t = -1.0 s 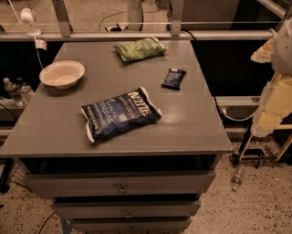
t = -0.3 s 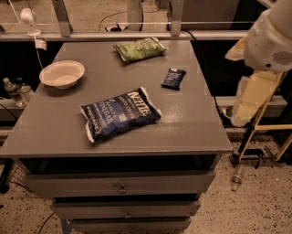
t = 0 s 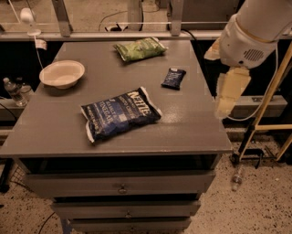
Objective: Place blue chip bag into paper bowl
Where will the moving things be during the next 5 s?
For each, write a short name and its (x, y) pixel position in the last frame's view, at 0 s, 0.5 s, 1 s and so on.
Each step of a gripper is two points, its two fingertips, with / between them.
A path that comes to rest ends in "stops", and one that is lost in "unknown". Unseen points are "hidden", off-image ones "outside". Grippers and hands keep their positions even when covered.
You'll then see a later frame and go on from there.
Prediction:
blue chip bag: (120, 115) (120, 115) (120, 115) (120, 115) (119, 115) (119, 117) (120, 106) (122, 89) (124, 68) (109, 59) (94, 51)
robot gripper: (220, 117)/(205, 57) (194, 120)/(176, 68) (173, 123)/(153, 77) (157, 123)/(133, 78) (145, 122)/(124, 87) (134, 121)/(121, 98) (131, 107)/(124, 96) (132, 88)/(128, 83) (134, 68)/(130, 63) (120, 59)/(115, 54) (106, 50)/(101, 44)

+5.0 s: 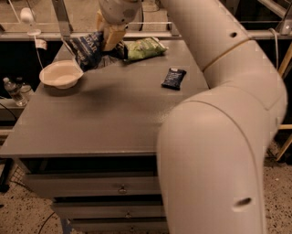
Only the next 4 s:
blue chip bag: (94, 51) (70, 47) (61, 49) (57, 51) (57, 51) (61, 62) (63, 66) stops
robot gripper: (106, 50)/(101, 44) (81, 45)/(76, 40) (73, 47)/(67, 42) (69, 49)/(64, 43) (68, 49)/(63, 43) (72, 57)/(53, 35) (81, 61)/(56, 28) (92, 63)/(65, 23) (104, 65)/(73, 18)

